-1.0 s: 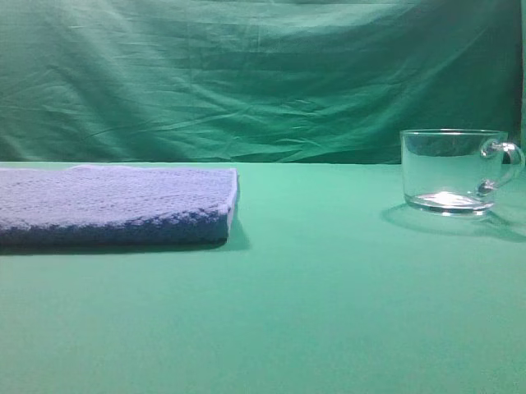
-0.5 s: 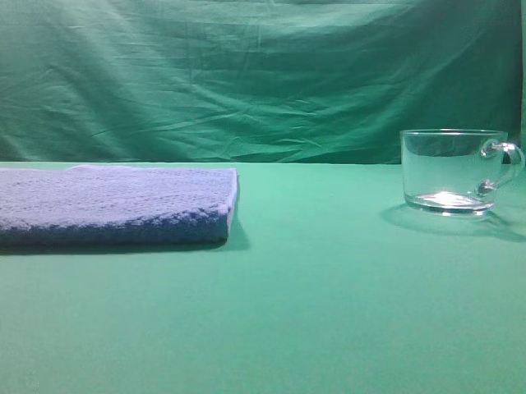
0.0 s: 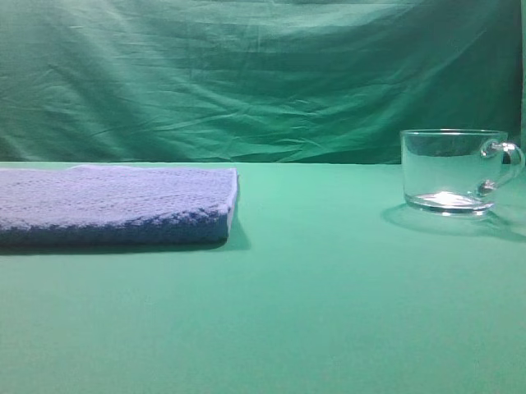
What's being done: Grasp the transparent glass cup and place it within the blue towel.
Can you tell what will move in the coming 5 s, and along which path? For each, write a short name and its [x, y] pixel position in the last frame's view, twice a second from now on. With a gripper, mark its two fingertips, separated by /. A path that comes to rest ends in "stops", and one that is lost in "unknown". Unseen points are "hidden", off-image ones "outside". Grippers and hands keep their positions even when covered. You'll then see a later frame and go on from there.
transparent glass cup: [457, 171] [457, 171] [457, 171] [457, 171] [457, 171] [457, 171] [457, 171] [451, 170] [394, 145] [241, 150] [88, 154]
black robot gripper: outside outside outside outside outside [486, 56]/[524, 52] [473, 179]/[524, 172] [479, 194]/[511, 191] [434, 157]/[449, 155] [276, 164]/[292, 161] [118, 170]/[135, 166]

